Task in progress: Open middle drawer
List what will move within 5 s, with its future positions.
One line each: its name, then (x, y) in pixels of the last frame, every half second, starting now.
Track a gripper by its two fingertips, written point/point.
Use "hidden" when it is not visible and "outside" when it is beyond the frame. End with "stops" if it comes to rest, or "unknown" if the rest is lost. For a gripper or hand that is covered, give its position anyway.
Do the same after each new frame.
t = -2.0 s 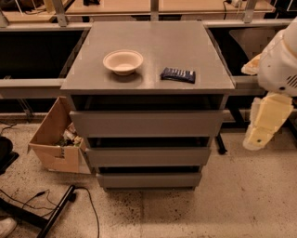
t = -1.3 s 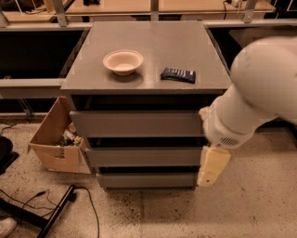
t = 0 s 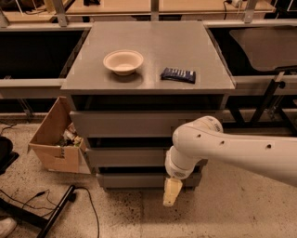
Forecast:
gray middle drawer: (148, 152) (148, 152) (148, 152) (148, 152) (148, 152) (148, 152) (148, 153) (148, 154) (148, 155) (148, 158) (148, 159)
robot gripper: (168, 205)/(170, 152) (168, 204)/(171, 153) (172, 193)/(174, 148) (177, 183)/(178, 143) (179, 181)/(179, 143) (180, 181)/(180, 144) (180, 180)/(180, 148) (180, 176)/(180, 151) (179, 172)/(180, 154) (180, 167)/(181, 159) (181, 168)/(182, 161)

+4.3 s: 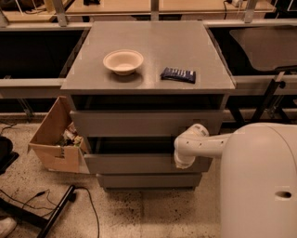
gray middle drawer: (148, 157) (148, 159) (148, 159) (149, 161) (149, 163) (149, 165) (148, 166) (149, 168) stops
robot gripper: (180, 166)/(181, 158) (181, 168)/(182, 161) (181, 168)/(182, 161) (182, 172)/(182, 164) (183, 177)/(184, 169) (185, 179)/(186, 172) (187, 182)/(187, 175) (189, 186)/(189, 179) (191, 188)/(191, 180) (192, 193)/(191, 176) (192, 199)/(191, 170)

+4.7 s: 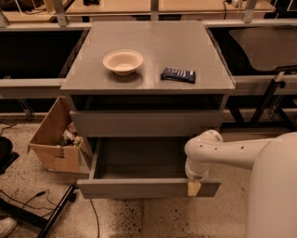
gray middle drawer: (149, 169) (149, 169) (149, 169) (149, 177) (149, 183) (150, 187) (150, 191) stops
robot gripper: (192, 195)/(191, 175) (192, 201)/(190, 168) (194, 212)/(191, 172) (196, 213)/(195, 194) (200, 219)/(199, 208) (204, 228)/(203, 217) (208, 236)/(207, 227) (208, 236)/(206, 225) (208, 236)/(206, 224) (215, 236)/(211, 210) (229, 236)/(220, 196)

